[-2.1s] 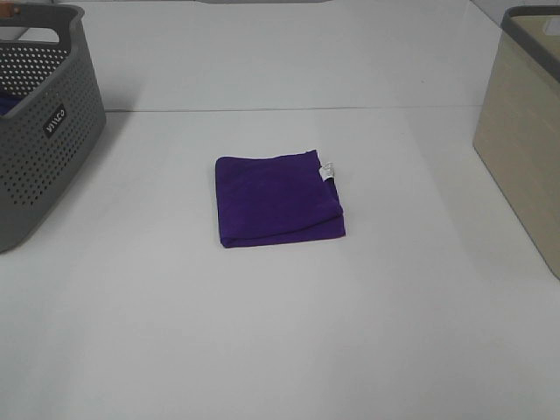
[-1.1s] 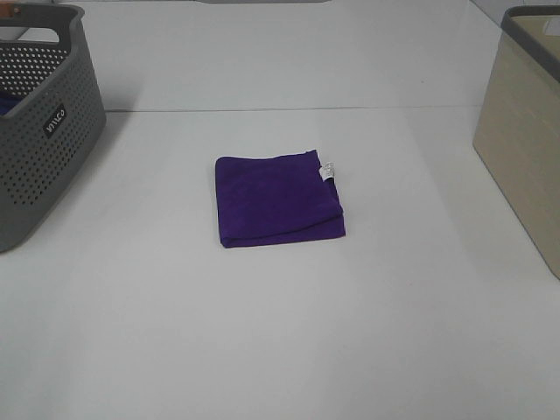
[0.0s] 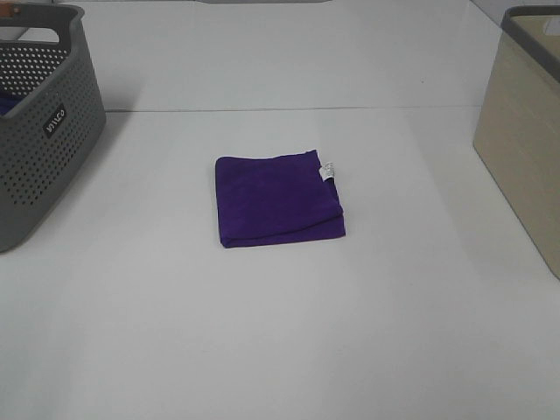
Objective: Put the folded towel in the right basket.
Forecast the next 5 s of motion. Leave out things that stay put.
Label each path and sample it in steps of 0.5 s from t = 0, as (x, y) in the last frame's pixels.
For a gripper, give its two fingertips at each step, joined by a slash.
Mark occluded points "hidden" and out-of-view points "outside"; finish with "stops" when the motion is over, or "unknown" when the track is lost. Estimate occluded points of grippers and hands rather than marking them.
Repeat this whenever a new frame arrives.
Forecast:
folded purple towel: (277, 199) (277, 199) (277, 199) (277, 199) (277, 199) (277, 199) (277, 199) (277, 199) (277, 199) (277, 199) (242, 199)
black robot gripper: outside outside outside outside outside (367, 143)/(447, 152) (333, 149)/(404, 167) (312, 167)/(372, 186) (297, 176)/(353, 196) (284, 178)/(337, 200) (261, 197)/(286, 199)

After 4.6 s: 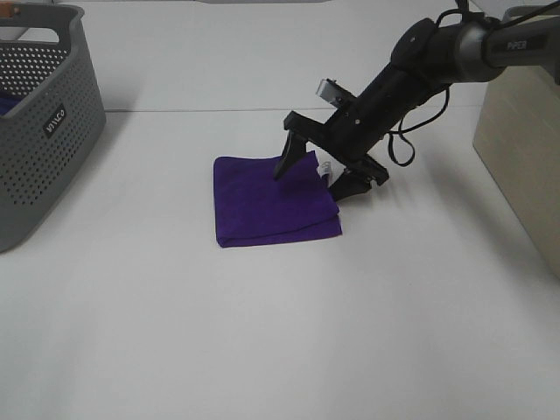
folded purple towel: (275, 199) (234, 199) (269, 154) (324, 104) (539, 28) hidden hidden hidden hidden hidden hidden
black robot gripper: (277, 178)/(332, 199) (257, 201)/(274, 199) (279, 136)/(293, 134) (303, 69)/(315, 69) outside outside outside outside outside outside outside

